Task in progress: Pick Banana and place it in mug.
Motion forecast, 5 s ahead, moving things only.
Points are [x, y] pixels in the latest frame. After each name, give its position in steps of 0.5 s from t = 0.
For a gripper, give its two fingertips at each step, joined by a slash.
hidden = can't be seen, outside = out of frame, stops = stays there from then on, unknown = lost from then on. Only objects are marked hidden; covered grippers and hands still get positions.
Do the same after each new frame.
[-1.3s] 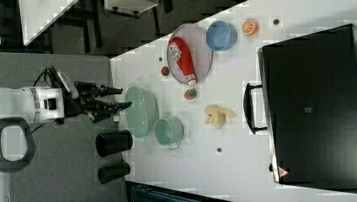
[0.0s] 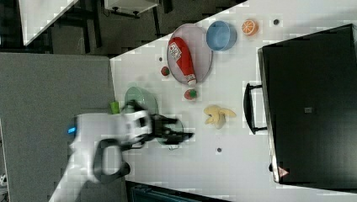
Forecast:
yellow peeled toy banana: [218, 116] [218, 116] [218, 116] [218, 118] [210, 121] [184, 125] [158, 129] [137, 132] [120, 134] [129, 134] [143, 132]
black robot gripper: [178, 121]/[194, 134] [197, 117]/[209, 123] [216, 115]/[223, 112] [218, 117]/[225, 116] [212, 121]/[218, 120] [186, 125]/[191, 124] [160, 130]/[165, 129] [138, 133]/[143, 132] [121, 134]/[126, 133] [129, 133]/[135, 134] [140, 131]/[149, 135]

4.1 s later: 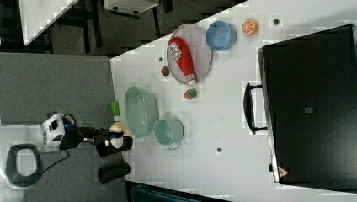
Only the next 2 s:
yellow peeled toy banana: [118, 134] [131, 133] [145, 132] [156, 132] [163, 133]
black robot gripper: [119, 134]/[123, 133] [130, 133]/[137, 134] [142, 131]/[151, 136] [145, 129]/[155, 137] [136, 128]/[147, 139]

